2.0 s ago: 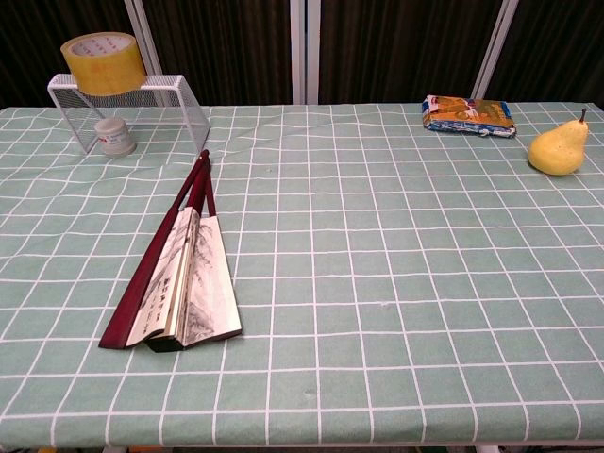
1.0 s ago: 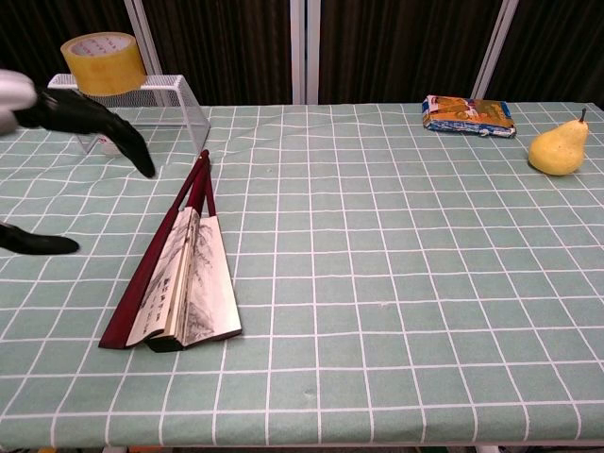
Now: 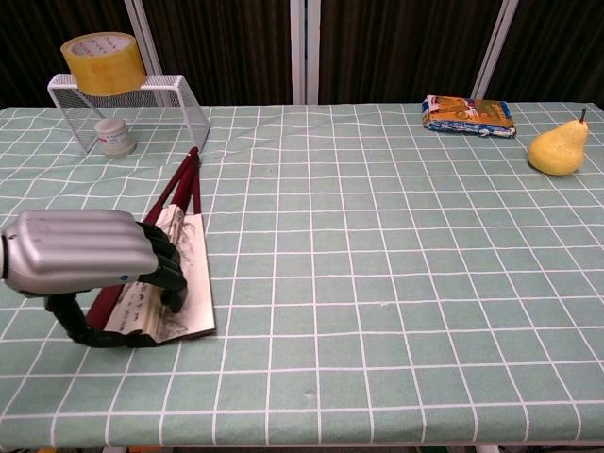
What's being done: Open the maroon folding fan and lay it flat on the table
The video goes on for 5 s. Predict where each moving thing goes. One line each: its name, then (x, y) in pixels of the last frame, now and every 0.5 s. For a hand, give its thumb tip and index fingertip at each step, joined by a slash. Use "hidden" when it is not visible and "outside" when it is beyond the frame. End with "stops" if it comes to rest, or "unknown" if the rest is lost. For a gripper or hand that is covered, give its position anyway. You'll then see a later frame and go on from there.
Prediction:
maroon folding fan: (161, 266) (70, 253) (59, 256) (59, 256) (63, 260) (78, 276) (82, 282) (82, 282) (82, 283) (79, 280) (68, 266)
left robot hand: (156, 341)/(176, 310) (37, 331)/(75, 296) (59, 253)/(88, 222) (93, 165)/(100, 143) (124, 183)/(126, 163) (164, 195)/(177, 176) (175, 194)/(195, 169) (167, 214)/(186, 186) (163, 226)/(180, 200) (161, 228)/(174, 205) (157, 222)/(165, 203)

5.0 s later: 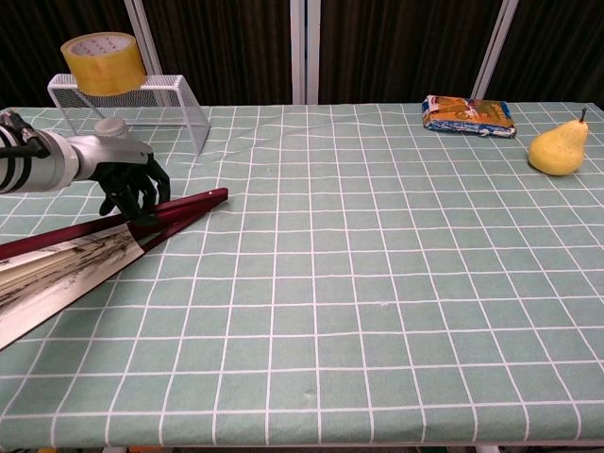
maroon folding fan: (68, 266) (55, 229) (89, 143) (157, 91) (207, 72) (228, 73) (243, 72) (249, 66) (248, 56) (247, 52) (265, 66)
left robot hand: (157, 222)/(165, 203) (147, 176)/(151, 156) (133, 54)/(121, 28) outside outside outside outside (165, 13)/(149, 4) (151, 33)/(127, 13) (138, 39)/(121, 18) (143, 59)/(137, 35)
right robot hand: outside outside outside (406, 181)/(368, 149) (350, 161)/(326, 125) (292, 134)/(291, 107) (306, 100)/(313, 90) (350, 64)/(358, 54) (393, 23)/(404, 17) (444, 7)/(456, 5) (499, 8)/(511, 7)

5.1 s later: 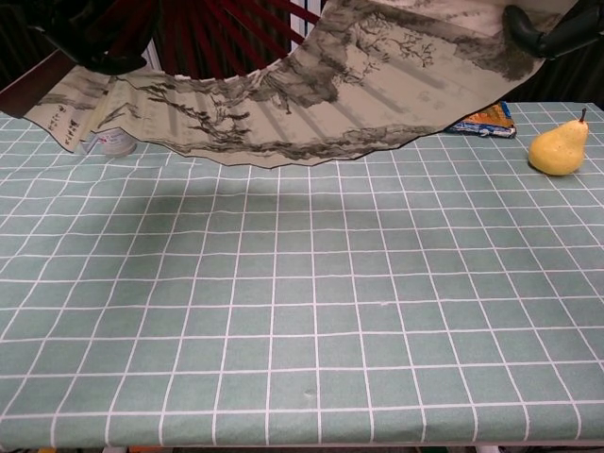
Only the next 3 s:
maroon folding fan: (270, 69) (283, 75) (311, 97) (382, 181) (399, 213) (399, 245) (391, 251)
left robot hand: (144, 63)/(142, 40) (167, 93)/(166, 72) (163, 133)/(154, 97) (148, 159)/(220, 55) (125, 137)/(180, 31) (76, 109)/(92, 36) outside
right robot hand: (511, 8)/(522, 8) (537, 20)/(550, 15) (556, 26)/(571, 22) (586, 68)/(565, 78) (598, 125)/(589, 125) (576, 143)/(602, 106) outside

